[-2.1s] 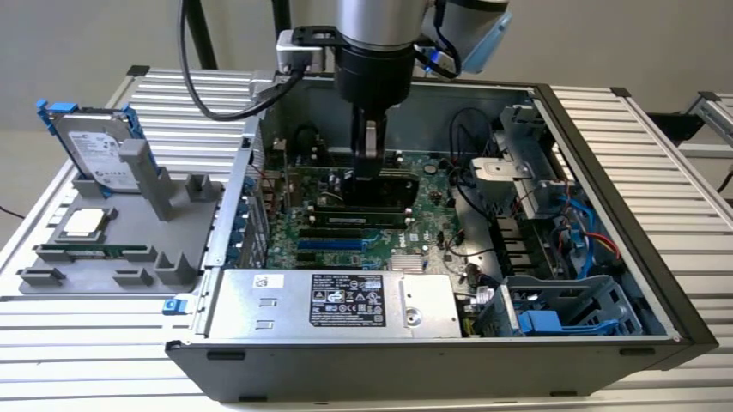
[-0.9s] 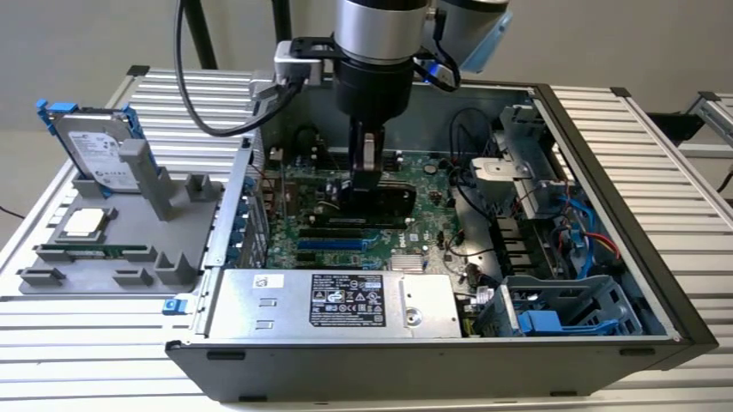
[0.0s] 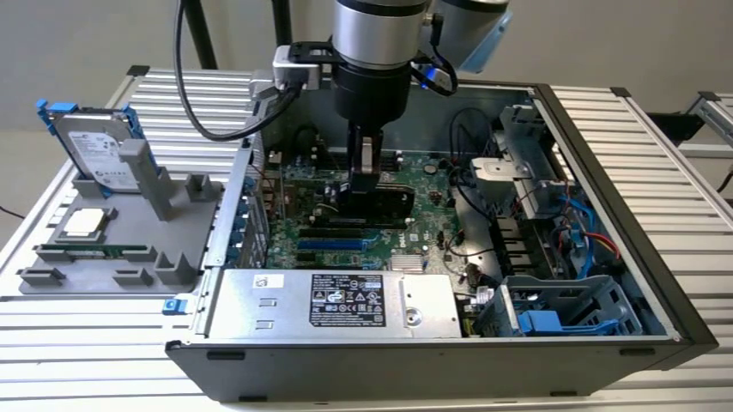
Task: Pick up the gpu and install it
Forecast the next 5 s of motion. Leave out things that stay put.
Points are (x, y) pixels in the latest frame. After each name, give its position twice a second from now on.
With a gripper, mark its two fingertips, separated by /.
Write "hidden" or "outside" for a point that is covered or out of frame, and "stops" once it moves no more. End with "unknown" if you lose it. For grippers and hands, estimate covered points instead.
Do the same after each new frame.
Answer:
black graphics card: (348, 203) (348, 203) (347, 204) (345, 206) (339, 209) (335, 212) (333, 214) (331, 217) (329, 220) stops
gripper: (355, 197)/(355, 197) (355, 197)/(355, 197) (355, 198)/(355, 198) (353, 199)/(353, 199) (346, 202)/(346, 202) (341, 204)/(341, 204) (339, 207)/(339, 207) (338, 212)/(338, 212) (336, 215)/(336, 215) stops

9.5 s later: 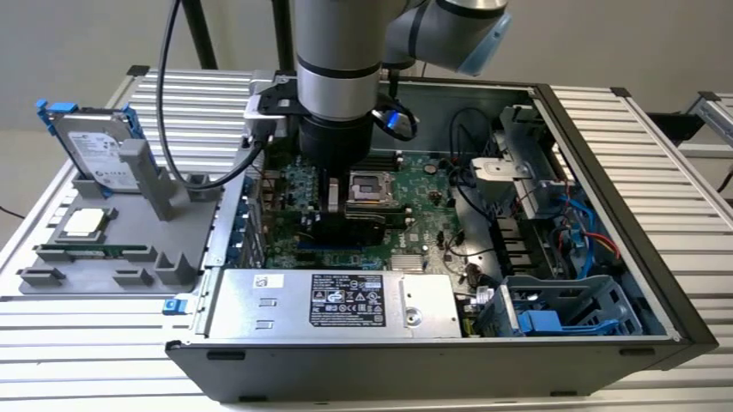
gripper: (330, 226)/(330, 226) (330, 227)/(330, 227) (330, 227)/(330, 227) (329, 228)/(329, 228) (328, 228)/(328, 228) (327, 230)/(327, 230) (326, 230)/(326, 230) (326, 232)/(326, 232) (326, 234)/(326, 234) (326, 234)/(326, 234) (327, 216)/(326, 246)

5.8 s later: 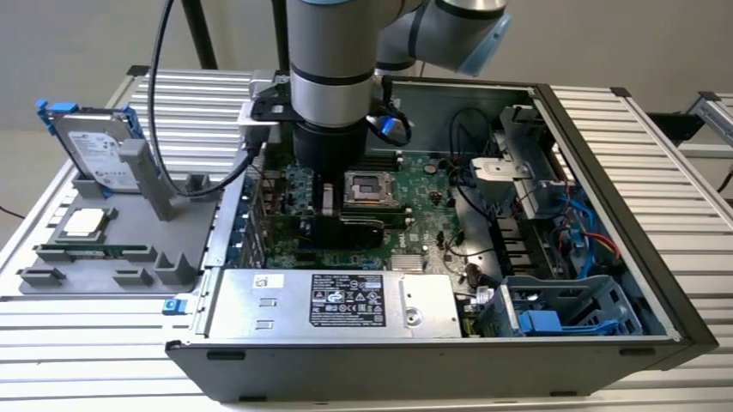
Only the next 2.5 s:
gripper: (327, 201)/(325, 251) (327, 190)/(325, 240) (327, 180)/(326, 231) (326, 211)/(326, 211) stops

